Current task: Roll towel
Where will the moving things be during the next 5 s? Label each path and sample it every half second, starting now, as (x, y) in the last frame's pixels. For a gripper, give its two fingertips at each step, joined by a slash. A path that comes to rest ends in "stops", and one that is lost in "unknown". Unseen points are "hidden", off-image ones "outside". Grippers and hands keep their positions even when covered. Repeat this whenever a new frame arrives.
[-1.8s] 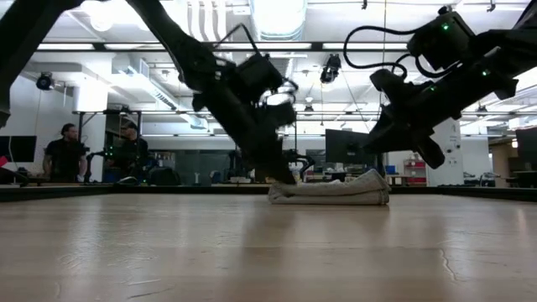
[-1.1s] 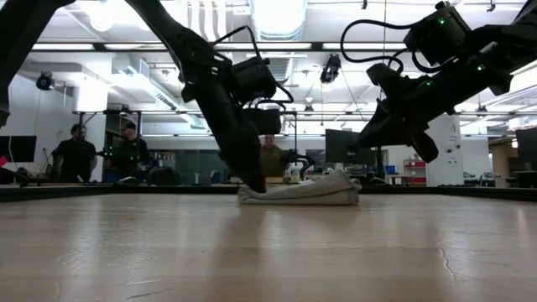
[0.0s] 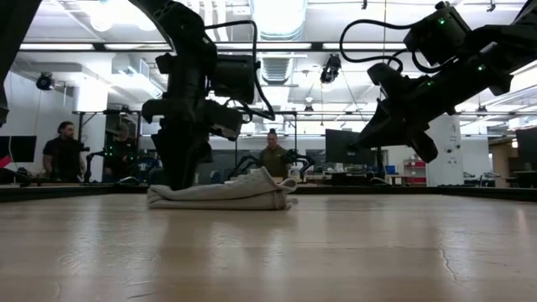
robot's left gripper: (181, 197)/(175, 193) (179, 196)/(176, 191) (192, 165)/(190, 161) (225, 98)/(227, 88) (233, 95)/(237, 85) (213, 95)/(216, 81) (196, 115)/(200, 102) (192, 125)/(195, 111) (193, 123)/(197, 109) (182, 138)/(187, 125) (184, 136)/(189, 123)
robot's right gripper: (355, 144)/(358, 146) (355, 143)/(358, 146) (355, 143)/(358, 146) (348, 121)/(350, 126) (307, 131)/(309, 135) (300, 139)/(302, 143) (289, 160)/(291, 164) (292, 171)/(295, 175) (290, 193)/(293, 196) (294, 197)/(296, 200) (305, 208)/(307, 211)

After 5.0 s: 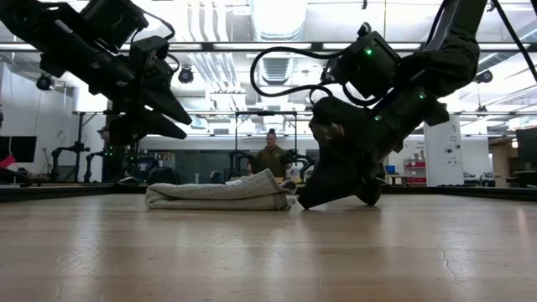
robot's left gripper: (184, 136)/(189, 123) (184, 135)/(189, 122) (173, 149)/(179, 137) (150, 172)/(163, 158) (138, 186)/(154, 172) (143, 198)/(160, 185) (154, 205)/(170, 190) (156, 202)/(173, 188) (156, 202)/(172, 187) (160, 198)/(168, 190) (163, 194)/(164, 194)

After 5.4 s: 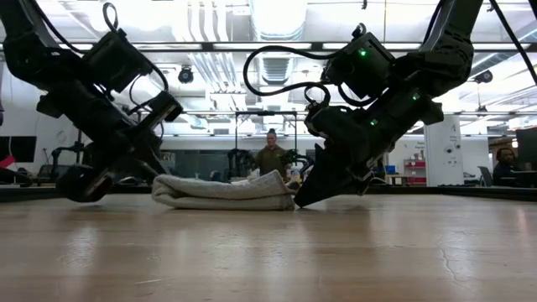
beige towel: (225, 192) (231, 188) (239, 183) (253, 177) (259, 175) stops
robot's left gripper: (168, 188)/(169, 187) (188, 168)/(189, 167) (205, 150)/(206, 149) (238, 155)/(239, 154) (259, 161)/(260, 160) (263, 150)/(268, 142) (261, 155)/(271, 139) (260, 156)/(269, 140) (262, 154)/(271, 138) (263, 153)/(272, 137) (266, 149)/(275, 132)
robot's right gripper: (297, 202)/(298, 204) (296, 201)/(297, 202) (294, 200)/(296, 201) (294, 199)/(295, 201) (294, 200)/(295, 201) (294, 200)/(295, 201) (294, 199)/(295, 201) (288, 174)/(291, 176) (291, 144)/(294, 146) (280, 124)/(282, 127) (270, 126)/(272, 128)

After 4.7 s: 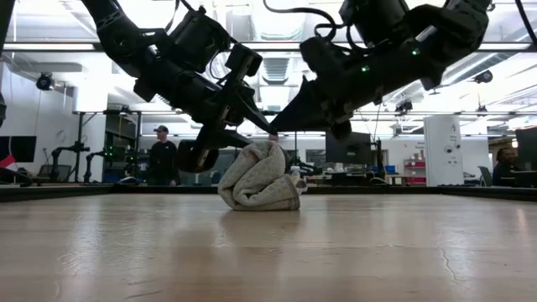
robot's left gripper: (264, 152)/(273, 136) (267, 148)/(275, 132) (266, 148)/(274, 132) (268, 113)/(273, 96) (238, 75)/(242, 62) (221, 28)/(222, 15) (217, 35)/(217, 25) (215, 38)/(216, 28) outside (153, 17)/(143, 6) (135, 39)/(124, 29)
robot's right gripper: (273, 125)/(275, 128) (271, 139)/(273, 141) (278, 178)/(280, 180) (287, 189)/(289, 191) (286, 179)/(288, 181) (282, 161)/(284, 163) (279, 95)/(281, 98) outside outside outside outside/(420, 4)

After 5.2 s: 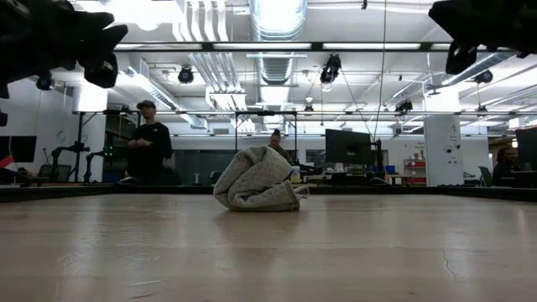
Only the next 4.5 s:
robot's left gripper: (132, 45)/(121, 35) (130, 70)/(119, 59) (130, 75)/(120, 66) (133, 82)/(124, 72) stops
robot's right gripper: (432, 6)/(429, 11) (432, 23)/(429, 27) (426, 54)/(424, 58) stops

